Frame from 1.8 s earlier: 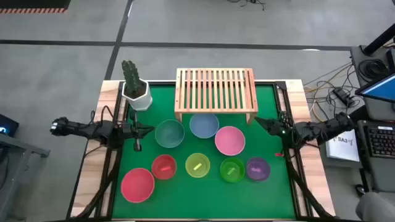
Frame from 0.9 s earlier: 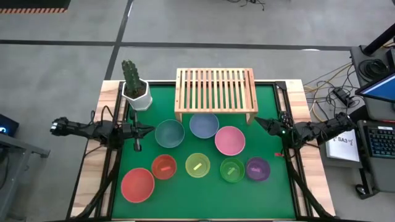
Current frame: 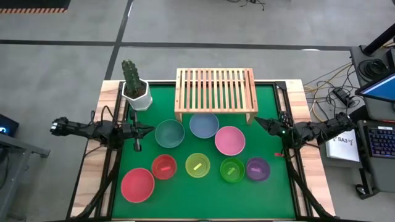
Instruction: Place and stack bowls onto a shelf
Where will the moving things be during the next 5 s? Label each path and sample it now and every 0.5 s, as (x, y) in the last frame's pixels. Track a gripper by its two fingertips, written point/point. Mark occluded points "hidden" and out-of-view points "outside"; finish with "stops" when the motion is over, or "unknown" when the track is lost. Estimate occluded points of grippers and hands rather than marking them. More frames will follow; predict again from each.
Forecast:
robot's left gripper: (155, 128)/(155, 128) (155, 128)/(155, 128) (146, 119)/(146, 119) (143, 117)/(143, 117) (142, 116)/(142, 116) (142, 116)/(142, 116) (138, 111)/(138, 111) stops
robot's right gripper: (253, 119)/(253, 119) (255, 115)/(255, 115) (255, 115)/(255, 115) (254, 127)/(254, 127) (255, 146)/(255, 146) (253, 153)/(253, 153) (246, 133)/(246, 133) (249, 118)/(249, 118) (255, 125)/(255, 125) (249, 134)/(249, 134) (241, 132)/(241, 132)

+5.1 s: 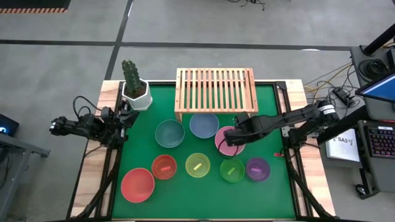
pink bowl: (230, 141) (230, 141) (230, 141) (230, 141) (230, 142) (226, 137) (226, 109) (234, 85) stops
robot's right gripper: (240, 130)/(240, 130) (241, 130)/(241, 130) (240, 134)/(245, 131) (238, 138)/(244, 136) (241, 137)/(241, 137) (238, 134)/(238, 134) (232, 101)/(232, 101) (247, 78)/(247, 78) (247, 78)/(247, 78) (246, 78)/(248, 78) (245, 71)/(251, 70)

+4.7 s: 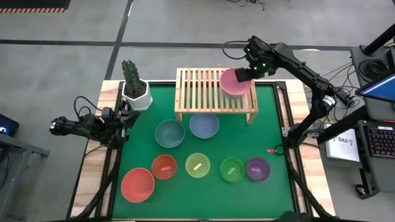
translucent yellow bowl: (197, 165) (197, 165) (197, 165) (197, 165) (197, 165) (197, 165) (198, 166) (196, 166) (182, 145) (178, 104) (188, 85)
robot's right gripper: (245, 78)/(249, 77) (246, 69)/(252, 68) (231, 108)/(237, 105) (208, 147)/(214, 142) (202, 160)/(207, 154) (204, 162)/(208, 157) (205, 159)/(206, 158) (204, 160)/(204, 160) (187, 134)/(187, 134) (184, 93)/(184, 93) (199, 77)/(199, 77)

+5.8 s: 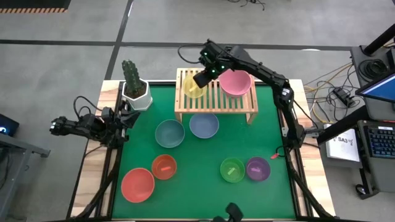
robot's left gripper: (140, 112)/(140, 112) (140, 112)/(140, 112) (140, 112)/(140, 112) (140, 112)/(140, 112) (140, 112)/(140, 112) (140, 112)/(140, 112) (140, 112)/(140, 112) (143, 113)/(143, 113) (166, 122)/(166, 122) (179, 135)/(179, 135) (176, 145)/(176, 146)
robot's right gripper: (202, 79)/(202, 79) (199, 78)/(200, 77) (199, 74)/(201, 72) (190, 80)/(190, 80) (196, 85)/(196, 85) (203, 83)/(203, 83) (203, 85)/(203, 85) (211, 121)/(211, 121) (228, 135)/(228, 135) (237, 140)/(237, 140) (238, 142)/(238, 142)

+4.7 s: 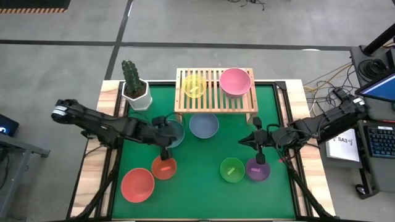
teal bowl: (170, 133) (170, 133) (170, 133) (170, 135) (180, 129) (197, 106) (215, 83) (226, 78) (230, 74) stops
robot's left gripper: (177, 140)/(177, 140) (176, 145)/(177, 148) (176, 145)/(177, 151) (175, 150)/(175, 150) (180, 148)/(180, 148) (200, 123)/(200, 123) (219, 99)/(219, 99) (229, 95)/(229, 95) (234, 91)/(234, 91) (234, 90)/(234, 90) (233, 87)/(233, 88)

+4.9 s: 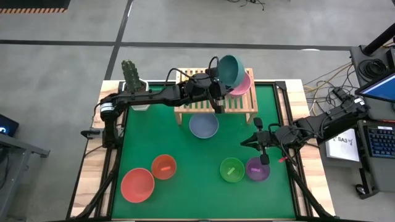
teal bowl: (230, 72) (230, 72) (239, 80) stops
robot's left gripper: (233, 88)/(233, 88) (233, 85)/(233, 86) (233, 82)/(234, 87) (225, 88)/(226, 94) (201, 111)/(202, 116) (184, 129)/(184, 133) (176, 115)/(178, 119) (167, 109)/(169, 113) stops
robot's right gripper: (240, 144)/(240, 144) (241, 144)/(241, 144) (241, 144)/(241, 144) (241, 144)/(241, 144) (239, 141)/(239, 141) (229, 142)/(229, 142) (214, 139)/(214, 137) (205, 140)/(206, 132) (204, 139)/(205, 132) (204, 138)/(204, 138) (203, 154)/(203, 154)

